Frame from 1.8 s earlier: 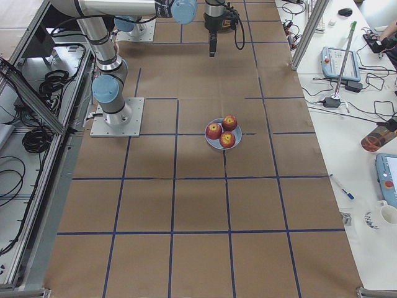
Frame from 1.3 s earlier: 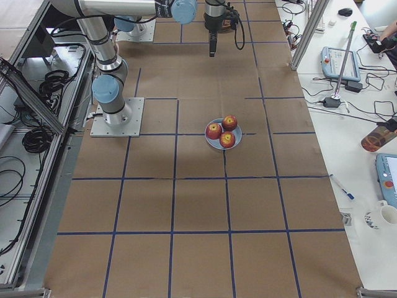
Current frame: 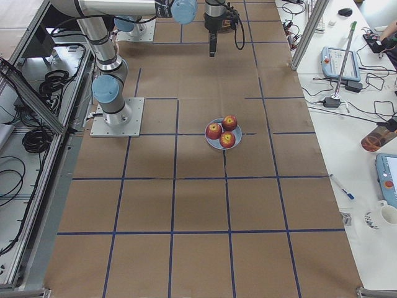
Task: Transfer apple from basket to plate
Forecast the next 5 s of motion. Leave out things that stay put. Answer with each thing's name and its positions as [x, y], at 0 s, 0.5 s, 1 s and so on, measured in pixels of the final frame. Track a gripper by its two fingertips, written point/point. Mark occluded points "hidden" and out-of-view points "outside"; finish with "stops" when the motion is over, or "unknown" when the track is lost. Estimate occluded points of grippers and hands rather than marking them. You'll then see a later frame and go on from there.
red-yellow apple: hidden hidden hidden hidden hidden hidden hidden hidden [227, 25] [225, 40] [222, 57]
right gripper: outside outside outside [222, 17]/[222, 12] [222, 19]/[222, 14] [222, 20]/[222, 15] [223, 22]/[223, 17] [225, 25]/[225, 20] [227, 28]/[227, 23] [225, 43]/[225, 38] [222, 60]/[222, 55]

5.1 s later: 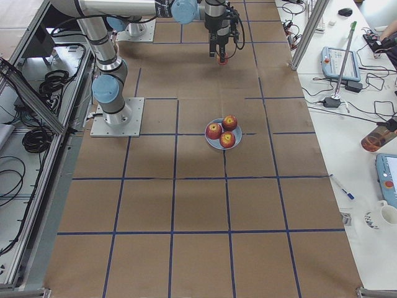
left gripper: [212, 57]/[212, 52] [212, 57]/[212, 52] [212, 57]/[212, 52] [212, 57]/[212, 52] [213, 57]/[214, 52] [216, 56]/[216, 51] [220, 55]/[220, 50] [224, 54]/[224, 49] [225, 60]/[225, 54] [224, 68]/[224, 61] [226, 69]/[225, 62]

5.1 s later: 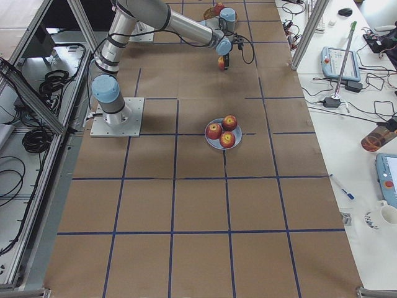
red-yellow apple: [223, 63] [226, 60] [228, 64] [228, 85] [228, 106] [228, 118] [226, 122] stops
left gripper: [226, 69]/[225, 62] [229, 65]/[229, 59] [232, 70]/[232, 63] [234, 92]/[233, 84] [236, 113]/[234, 106] [235, 126]/[234, 118] [234, 129]/[232, 121] [234, 124]/[233, 116] [235, 118]/[235, 109] [230, 94]/[230, 86] [222, 63]/[222, 57]

